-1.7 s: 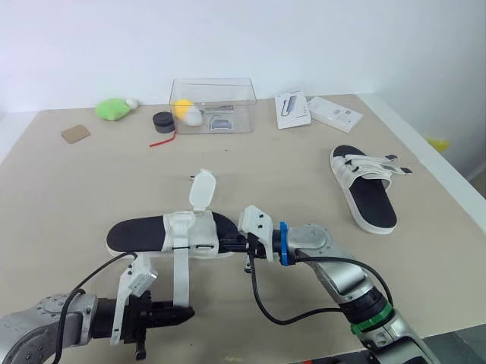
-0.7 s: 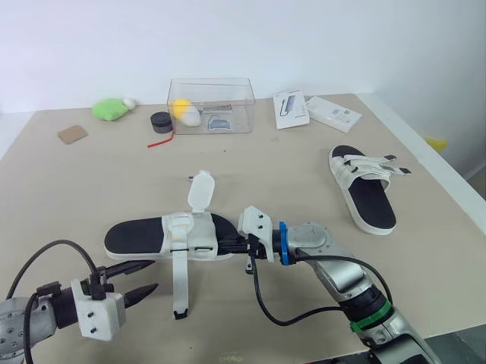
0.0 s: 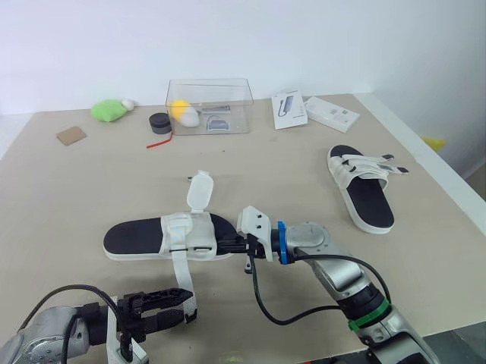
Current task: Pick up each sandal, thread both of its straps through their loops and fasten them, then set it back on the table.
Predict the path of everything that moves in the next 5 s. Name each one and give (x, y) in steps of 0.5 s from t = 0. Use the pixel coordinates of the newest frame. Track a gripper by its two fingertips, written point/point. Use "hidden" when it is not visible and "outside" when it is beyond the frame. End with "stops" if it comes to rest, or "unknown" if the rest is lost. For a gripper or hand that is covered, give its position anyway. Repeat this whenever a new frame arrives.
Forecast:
left gripper: (194, 294)/(188, 314) (199, 264)/(197, 275) (197, 230)/(199, 232) (172, 191)/(173, 189) (172, 199)/(173, 197) (172, 207)/(173, 205) (173, 207)/(176, 202) (177, 195)/(184, 184) (183, 184)/(192, 165) (192, 178)/(198, 163) (198, 175)/(203, 166)

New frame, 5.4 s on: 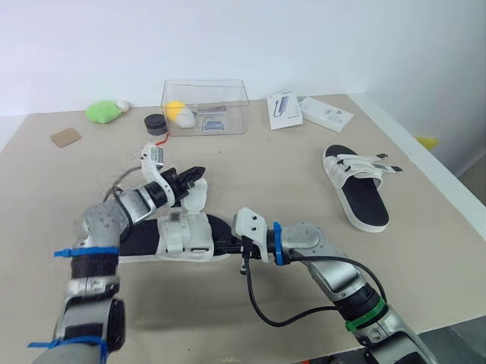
white and black strap sandal: (167, 238) (167, 239) (164, 241) (160, 242) stops
left gripper: (203, 172)/(206, 168) (216, 206)/(217, 211) (211, 220)/(207, 236) (188, 204)/(192, 235) (146, 185)/(168, 217) (131, 175)/(154, 187) (138, 209)/(151, 216) (145, 243)/(147, 245) (135, 245)/(137, 246) (125, 237)/(127, 237) (130, 242)/(131, 241)

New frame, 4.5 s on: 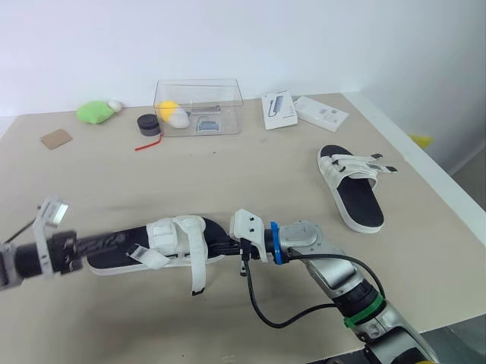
left gripper: (125, 237)/(127, 237) (130, 242)/(131, 241) (136, 246)/(135, 244) (141, 250)/(140, 247) (147, 249)/(146, 240) (155, 229)/(157, 227) (147, 226)/(149, 223) (151, 201)/(153, 199) (163, 209)/(165, 206) (165, 211)/(166, 209) (166, 214)/(167, 212)

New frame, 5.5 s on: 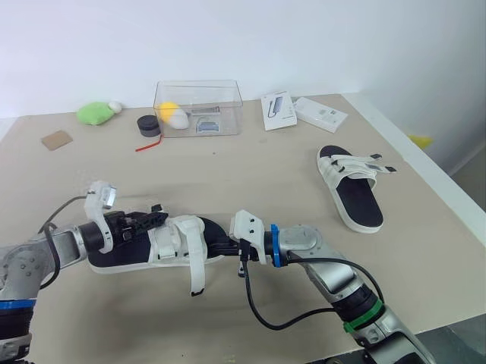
left gripper: (167, 217)/(169, 215) (157, 219)/(159, 220) (158, 245)/(165, 256) (178, 280)/(192, 302) (190, 269)/(204, 282) (189, 247)/(196, 253) (189, 231)/(191, 231) (193, 239)/(196, 239) (198, 246)/(200, 248) (195, 236)/(201, 244) (191, 226)/(202, 241)

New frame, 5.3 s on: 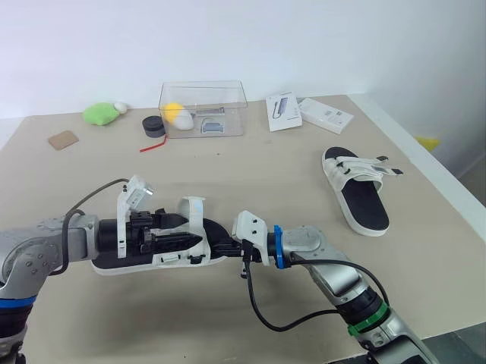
left gripper: (189, 220)/(203, 239) (197, 236)/(203, 242) (189, 250)/(195, 263) (172, 264)/(181, 297) (178, 275)/(196, 308) (191, 260)/(209, 279) (199, 272)/(202, 274) (198, 297)/(201, 300) (190, 308)/(193, 315) (170, 291)/(171, 318) (195, 297)/(192, 318)

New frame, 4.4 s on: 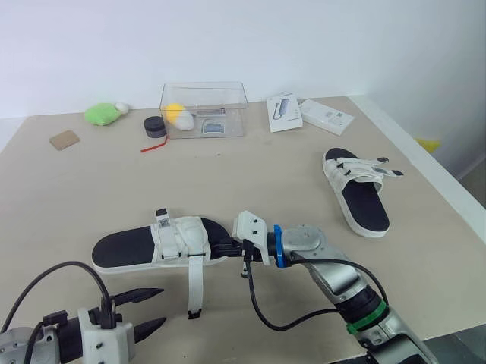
left gripper: (165, 290)/(166, 318) (190, 295)/(188, 318) (203, 295)/(201, 303) (211, 286)/(210, 290) (200, 222)/(203, 224) (187, 199)/(189, 196) (185, 203)/(186, 201) (185, 209)/(187, 209) (181, 202)/(188, 207) (171, 176)/(191, 187) (180, 197)/(192, 225)

